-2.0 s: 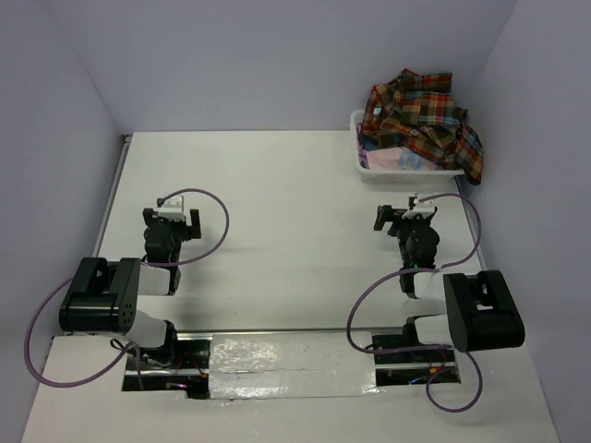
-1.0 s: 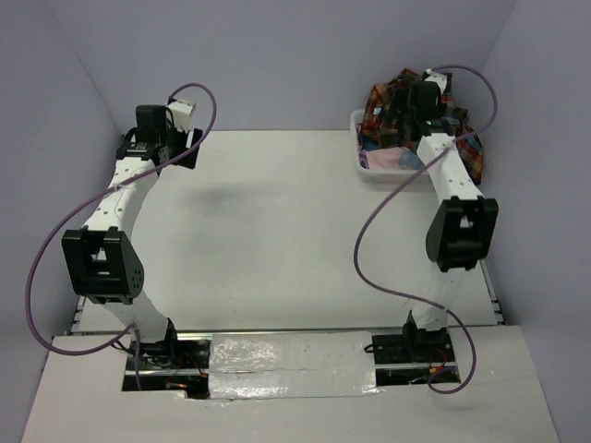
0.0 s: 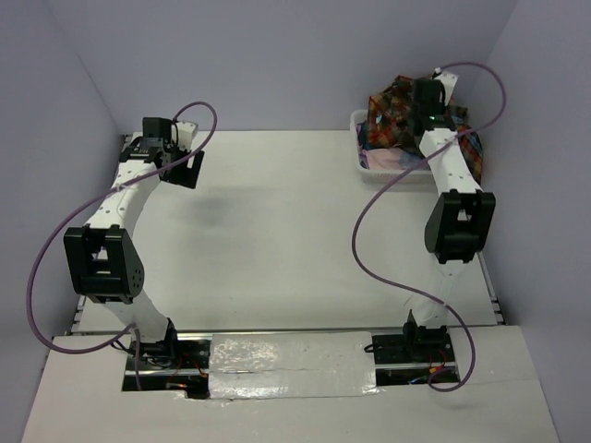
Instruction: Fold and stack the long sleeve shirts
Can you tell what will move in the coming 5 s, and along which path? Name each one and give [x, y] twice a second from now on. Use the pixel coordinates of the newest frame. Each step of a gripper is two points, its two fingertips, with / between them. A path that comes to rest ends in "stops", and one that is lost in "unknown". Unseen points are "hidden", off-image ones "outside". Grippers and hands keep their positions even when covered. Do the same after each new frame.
red and brown plaid shirt: [421, 122] [403, 86] [263, 204] [242, 251] [242, 251] [227, 238] [143, 163] [230, 210] [232, 209] [225, 209] [230, 196]
robot's left gripper: [167, 175]/[194, 182] [168, 168]/[196, 175] [124, 142]/[155, 143] [145, 167]/[172, 173] [185, 214]/[206, 223] [194, 198]/[194, 198] [193, 133]/[193, 133] [270, 215]/[278, 241] [160, 187]/[184, 191] [159, 233]/[182, 242] [168, 238]/[168, 238]
robot's right gripper: [428, 125]/[428, 125] outside [271, 41]/[273, 40] [282, 160]/[309, 155] [280, 232]/[303, 219] [283, 239]/[305, 225] [281, 195]/[309, 183] [340, 171]/[371, 176] [300, 201]/[326, 197] [286, 233]/[310, 218] [303, 237]/[303, 237]

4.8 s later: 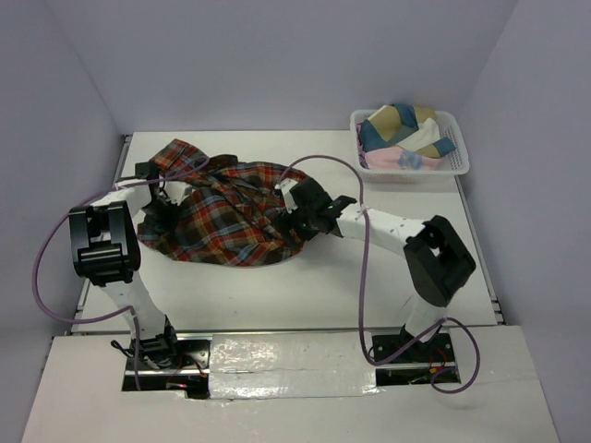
red and brown plaid shirt: [225, 209] [235, 181] [236, 153] [255, 194] [264, 214] [264, 214] [254, 187] [236, 145] [240, 191] [242, 205] [242, 205]
robot's left gripper: [164, 236]/[172, 239] [159, 195]/[159, 195] [133, 133]/[133, 133] [152, 256]/[165, 267] [120, 246]/[140, 247] [139, 266]/[158, 263] [150, 241]/[150, 241] [130, 145]/[130, 145] [136, 256]/[157, 268] [126, 250]/[153, 251] [136, 269]/[155, 268]
robot's right gripper: [287, 243]/[306, 227] [303, 175]/[303, 175] [338, 114]/[338, 114] [336, 254]/[362, 250] [300, 197]/[320, 192] [272, 221]/[286, 216] [278, 190]/[278, 190] [295, 100]/[295, 100] [299, 275]/[312, 257] [312, 204]/[327, 200] [301, 191]/[316, 190]

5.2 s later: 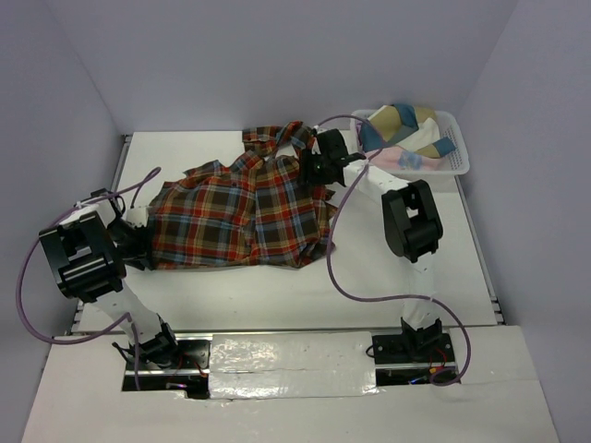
red and brown plaid shirt: [242, 205] [242, 205] [249, 217] [255, 235] [255, 236] [253, 216] [262, 143] [262, 196] stops
robot's left gripper: [145, 268]/[153, 267] [152, 267]/[152, 267] [150, 260]/[150, 260] [150, 258]/[150, 258] [150, 258]/[150, 258] [150, 238]/[150, 238] [131, 169]/[131, 169] [163, 244]/[163, 244] stops
robot's right gripper: [298, 183]/[312, 182] [300, 189]/[300, 189] [309, 197]/[309, 197] [299, 259]/[315, 245] [325, 264]/[343, 265] [309, 219]/[309, 219] [323, 116]/[323, 116] [332, 164]/[347, 165] [326, 226]/[342, 228] [317, 232]/[331, 233] [318, 220]/[333, 220]

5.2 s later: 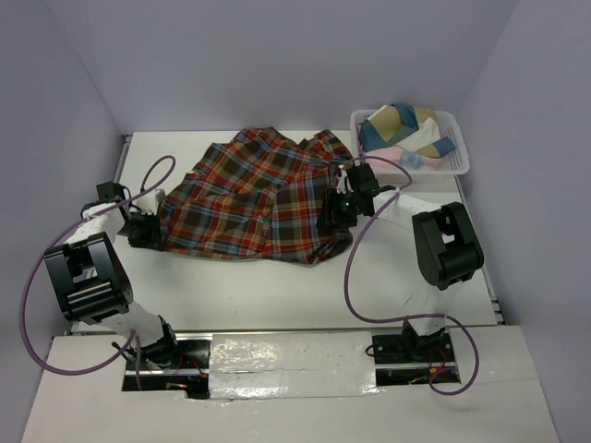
red and brown plaid shirt: [262, 197] [262, 197] [268, 174] [273, 151] [270, 156] [263, 194] [259, 152] [269, 147] [266, 169] [256, 195] [248, 215]
robot's left gripper: [163, 248]/[163, 248] [163, 248]/[163, 248] [163, 248]/[163, 248] [140, 152]/[140, 152] [146, 165]/[146, 165] [147, 246]/[147, 246] [143, 108]/[143, 108] [132, 144]/[132, 144] [129, 199]/[129, 199] [134, 257]/[134, 257] [134, 260]/[134, 260]
robot's right gripper: [317, 225]/[331, 226] [322, 227]/[337, 227] [319, 226]/[319, 226] [323, 77]/[323, 77] [338, 109]/[338, 109] [339, 210]/[339, 210] [355, 33]/[355, 33] [348, 84]/[348, 84] [288, 180]/[288, 180] [257, 259]/[269, 237] [323, 200]/[340, 203]

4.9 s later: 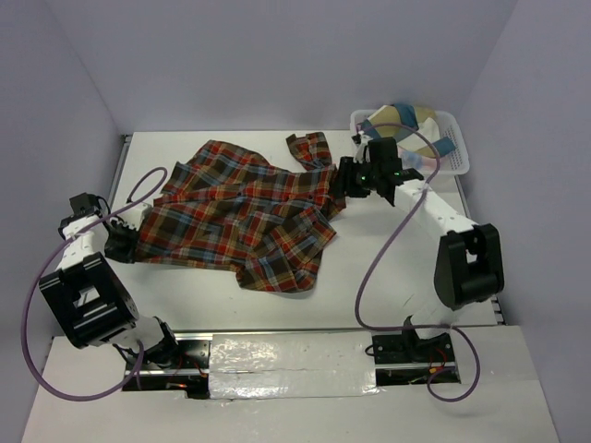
red and brown plaid shirt: [248, 215] [248, 215] [248, 215] [248, 212] [248, 211] [249, 210] [249, 210] [249, 210] [259, 220] [264, 235] [259, 236]
robot's left gripper: [133, 260]/[133, 260] [134, 258]/[134, 258] [136, 256]/[136, 256] [143, 253]/[143, 253] [144, 254]/[144, 254] [144, 253]/[144, 253] [144, 253]/[144, 253] [144, 253]/[144, 253] [146, 254]/[146, 254] [142, 270]/[158, 279] [169, 191]/[190, 200]
robot's right gripper: [328, 192]/[338, 192] [329, 205]/[346, 211] [339, 206]/[339, 206] [317, 186]/[317, 186] [257, 218]/[277, 201] [337, 195]/[339, 195] [324, 236]/[343, 230] [323, 230]/[323, 230] [350, 238]/[350, 238] [352, 256]/[378, 267] [354, 218]/[369, 223]

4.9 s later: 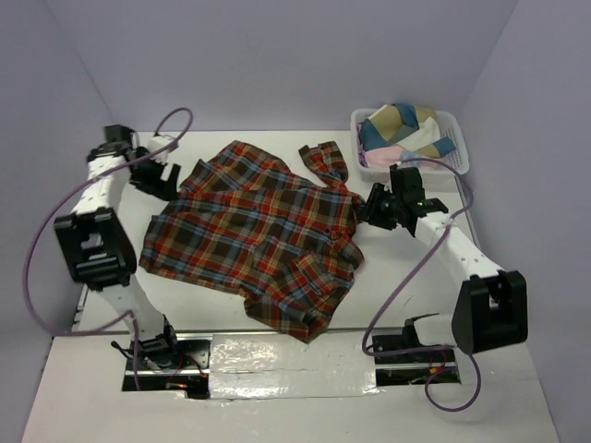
red and brown plaid shirt: [260, 235] [254, 237] [241, 248] [237, 250] [236, 250] [236, 250] [237, 243] [239, 227] [240, 220] [240, 228] [240, 228]
robot's left gripper: [155, 187]/[177, 197] [175, 209]/[175, 209] [134, 253]/[153, 256] [142, 170]/[164, 172] [160, 182]/[183, 182] [179, 179]/[179, 179] [153, 150]/[153, 150] [147, 137]/[147, 137] [148, 145]/[148, 145] [129, 157]/[155, 154] [112, 189]/[141, 186]
robot's right gripper: [359, 217]/[369, 221] [341, 214]/[350, 217] [312, 216]/[321, 214] [321, 160]/[340, 161] [312, 175]/[330, 179] [308, 175]/[308, 175] [333, 111]/[333, 111] [342, 94]/[342, 94] [320, 75]/[320, 75] [307, 112]/[334, 114] [335, 199]/[363, 199]

